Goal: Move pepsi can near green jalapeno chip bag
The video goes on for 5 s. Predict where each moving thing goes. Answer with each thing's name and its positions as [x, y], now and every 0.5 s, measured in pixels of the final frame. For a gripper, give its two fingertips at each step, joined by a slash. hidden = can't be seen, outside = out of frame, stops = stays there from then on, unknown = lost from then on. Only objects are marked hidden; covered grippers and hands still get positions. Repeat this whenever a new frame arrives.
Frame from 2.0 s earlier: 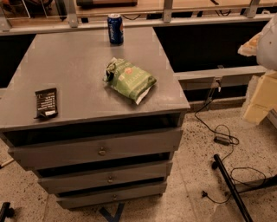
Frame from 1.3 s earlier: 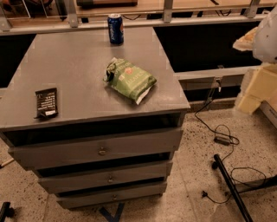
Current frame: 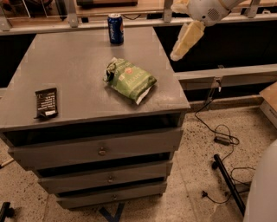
robot gripper: [174, 58]/[172, 8] [163, 45]/[168, 2] [148, 29]/[156, 0] [146, 27]/[154, 0] [141, 24]/[148, 0] [133, 20]/[141, 0] [126, 16]/[134, 0] [117, 20]/[125, 4] [109, 25]/[117, 8] [103, 28]/[111, 11] [104, 29]/[112, 11]

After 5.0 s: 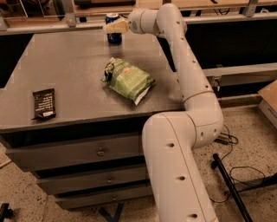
blue pepsi can: [115, 29] [115, 29] [115, 29] [115, 29] [115, 29] [115, 29] [115, 29] [114, 29] [112, 30] [110, 30] [109, 31]
robot gripper: [104, 29]/[112, 11] [115, 20]/[120, 3] [119, 17]/[123, 0] [114, 25]/[119, 5] [107, 30]/[113, 10] [101, 34]/[108, 14] [99, 37]/[106, 16] [100, 32]/[106, 19] [100, 30]/[105, 20] [101, 29]/[106, 21] [103, 29]/[106, 22]

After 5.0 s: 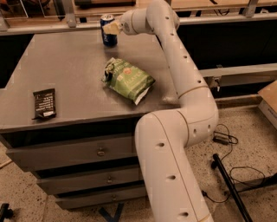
blue pepsi can: [109, 31] [110, 29] [113, 24] [117, 19] [121, 14] [121, 23] [120, 32] [120, 33] [119, 36] [122, 42] [126, 47]
robot gripper: [103, 29]/[106, 22] [104, 26]/[108, 19] [108, 22]/[111, 15] [112, 17]/[116, 10] [116, 12]/[120, 5] [116, 20]/[119, 12] [116, 28]/[119, 20] [115, 30]/[118, 21] [114, 33]/[117, 24] [117, 39]/[120, 30] [119, 45]/[122, 36]

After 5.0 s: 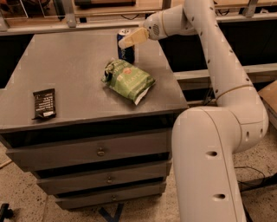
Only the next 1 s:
robot gripper: [119, 45]/[122, 36] [123, 41]/[127, 27] [134, 30]/[139, 5]

